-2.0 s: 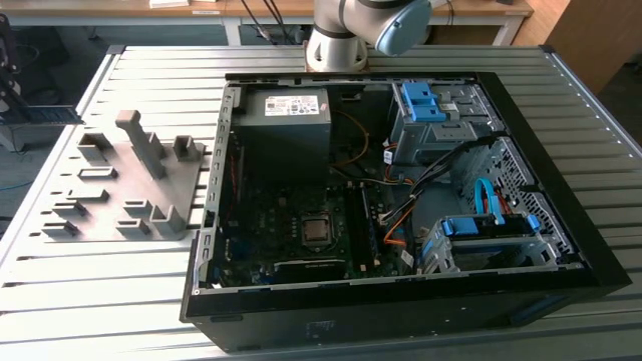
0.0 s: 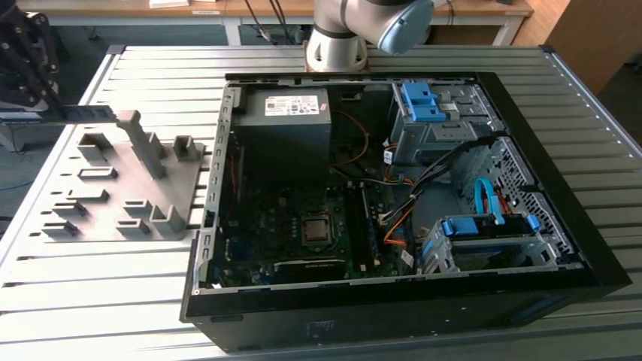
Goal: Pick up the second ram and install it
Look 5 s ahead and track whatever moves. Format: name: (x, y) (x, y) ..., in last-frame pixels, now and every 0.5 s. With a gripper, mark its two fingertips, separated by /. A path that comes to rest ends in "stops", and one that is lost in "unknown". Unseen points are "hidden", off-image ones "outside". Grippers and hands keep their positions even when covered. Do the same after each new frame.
blue RAM stick: (54, 114) (66, 114) (80, 114) (94, 113) (106, 113) (118, 113) (129, 113) (143, 112) (154, 112) (166, 111) (177, 111)
gripper: (58, 120)/(57, 122) (71, 119)/(69, 122) (84, 119)/(82, 121) (97, 119)/(96, 121) (109, 118)/(108, 121) (121, 118)/(120, 120) (133, 118)/(132, 120) (145, 117)/(144, 120) (156, 117)/(156, 120) (168, 117)/(167, 119) (180, 116)/(179, 119)

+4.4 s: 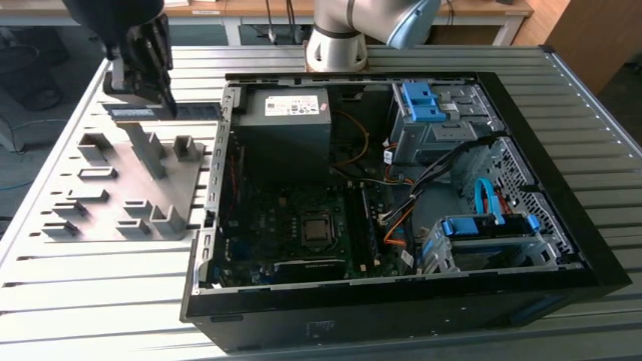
blue RAM stick: (164, 111) (175, 111) (186, 111) (197, 110) (210, 110) (223, 110) (235, 110) (247, 109) (259, 109) (270, 109) (279, 108)
gripper: (165, 117)/(165, 119) (177, 116)/(177, 119) (189, 116)/(189, 119) (201, 116)/(201, 118) (213, 116)/(212, 118) (224, 115)/(224, 118) (235, 115)/(235, 118) (248, 115)/(247, 117) (260, 114)/(260, 117) (271, 114)/(271, 117) (283, 114)/(283, 116)

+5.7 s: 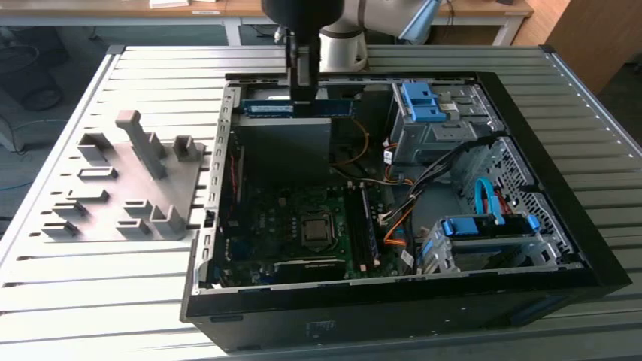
blue RAM stick: (298, 108) (307, 109) (316, 109) (326, 110) (333, 112) (334, 123) (335, 134) (336, 144) (336, 148) stops
gripper: (302, 113)/(302, 116) (318, 113)/(319, 116) (333, 113)/(334, 116) (334, 113)/(335, 116) (335, 115)/(335, 118) (336, 126)/(336, 129) (338, 138)/(338, 141) (339, 150)/(340, 153) (340, 155)/(340, 158) stops

